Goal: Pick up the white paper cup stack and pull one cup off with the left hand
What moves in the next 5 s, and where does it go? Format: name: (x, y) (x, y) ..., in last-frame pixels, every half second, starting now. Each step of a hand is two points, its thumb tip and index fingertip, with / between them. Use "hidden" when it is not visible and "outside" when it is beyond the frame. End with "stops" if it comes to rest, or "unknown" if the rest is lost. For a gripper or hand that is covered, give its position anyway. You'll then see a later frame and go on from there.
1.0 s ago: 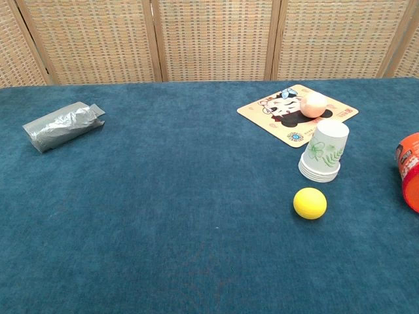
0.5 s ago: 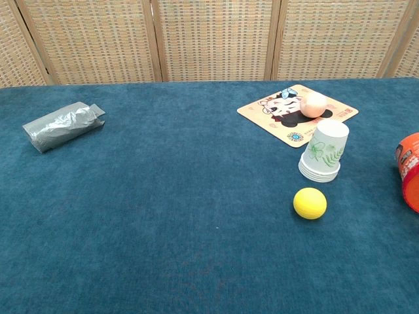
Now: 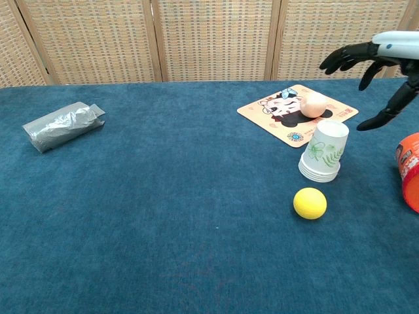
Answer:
white paper cup with flower and leaf print: (325, 148) (325, 148) (325, 148) (322, 143) (295, 114) (253, 87) (230, 76) (224, 77) (220, 80) stops
white paper cup stack with blue print: (323, 152) (323, 152) (323, 152) (320, 148) (290, 120) (245, 90) (222, 78) (216, 79) (212, 82) stops
left robot hand: outside outside outside outside outside (29, 82)/(21, 10) (106, 74)/(115, 2) (146, 72)/(157, 17) (170, 69)/(175, 36) (182, 69)/(182, 46) (187, 71)/(187, 52)
right robot hand: (357, 128)/(320, 67) (323, 150)/(297, 110) (324, 154)/(305, 125) (317, 142)/(312, 126) (292, 106)/(292, 94) (255, 63)/(263, 70) (235, 48)/(244, 59) (229, 50)/(238, 60) (225, 53)/(235, 63) stops

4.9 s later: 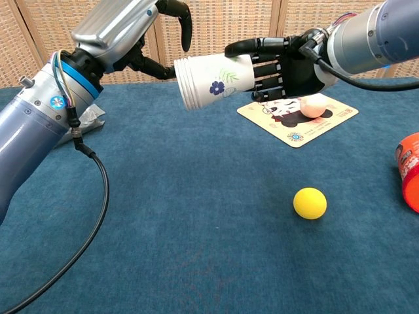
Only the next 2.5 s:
white paper cup with flower and leaf print: (219, 79) (223, 78) (242, 73) (276, 79) (303, 96) (308, 120)
white paper cup stack with blue print: (211, 81) (215, 80) (195, 69) (134, 61) (82, 114) (51, 154)
left robot hand: (186, 71)/(186, 51) (190, 71)/(189, 56) (169, 61)/(170, 44) (109, 54)/(109, 38) (62, 100)/(68, 89) (39, 112)/(67, 72)
right robot hand: (225, 52)/(234, 62) (229, 51)/(238, 61) (249, 50)/(257, 60) (281, 58)/(288, 66) (302, 88)/(302, 79) (331, 113)/(306, 67)

